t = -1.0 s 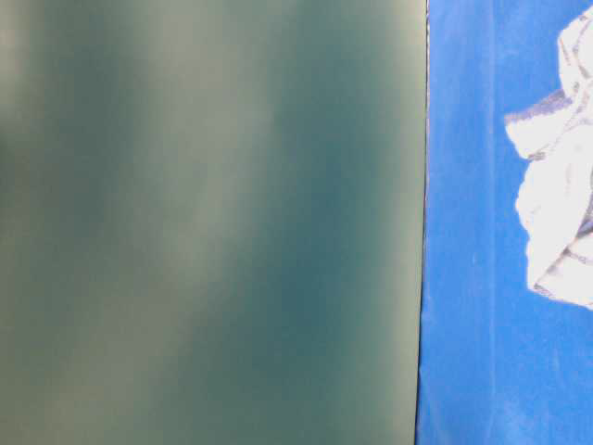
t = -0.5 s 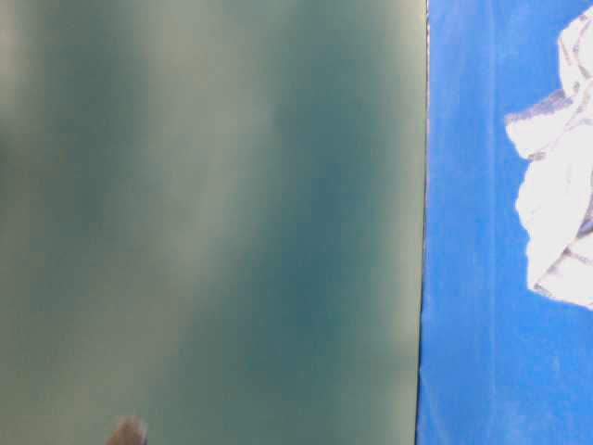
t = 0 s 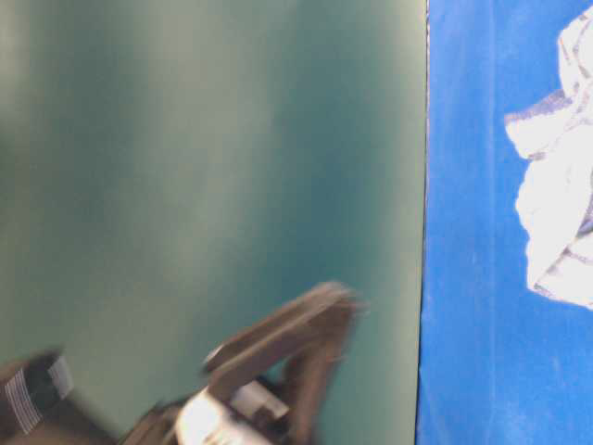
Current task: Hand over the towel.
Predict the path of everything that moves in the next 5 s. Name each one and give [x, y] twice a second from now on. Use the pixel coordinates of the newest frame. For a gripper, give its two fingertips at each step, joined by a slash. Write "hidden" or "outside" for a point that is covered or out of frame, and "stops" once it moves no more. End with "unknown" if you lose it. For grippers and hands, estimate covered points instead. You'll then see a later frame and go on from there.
white towel with blue stripes: [565, 172] [565, 172] [564, 168] [471, 174] [319, 195] [258, 230] [210, 267] [220, 311] [219, 347] [225, 351] [220, 346]
left gripper: [358, 302]/[337, 286] [591, 223]/[586, 221] [591, 216]/[584, 213] [457, 223]/[442, 220] [232, 255]/[221, 250] [161, 291]/[152, 286] [104, 321]/[95, 316] [105, 328]/[97, 322] [109, 332]/[100, 326] [102, 335]/[94, 329] [84, 352]/[92, 349]
right gripper: outside outside outside outside outside outside [158, 40]/[177, 37] [182, 247]/[205, 240] [203, 337]/[223, 317] [221, 343]/[229, 329] [222, 333]/[227, 323]

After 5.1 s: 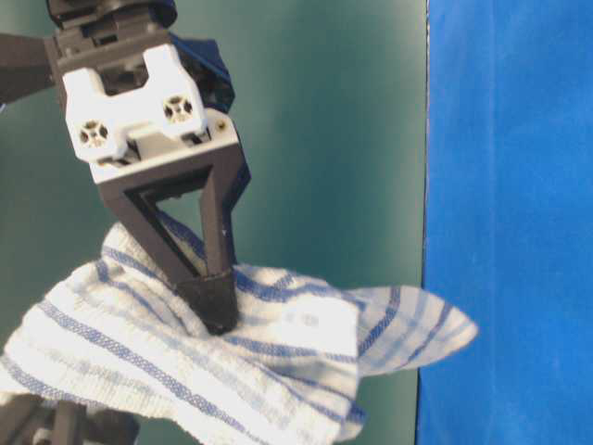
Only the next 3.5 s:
white towel with blue stripes: [218, 345] [222, 228] [282, 204] [371, 237] [460, 271] [549, 305] stops
left gripper: [80, 357]/[93, 354] [62, 439]/[55, 440] [77, 440]/[68, 441] [78, 440]/[69, 441] [79, 439]/[70, 441] [80, 439]/[70, 440] stops
right gripper: [221, 331]/[226, 321] [221, 204]/[226, 197] [281, 180]/[285, 173] [384, 202]/[386, 200] [487, 225]/[488, 227] [590, 248]/[590, 254] [298, 215]/[305, 209] [149, 151]/[167, 158]

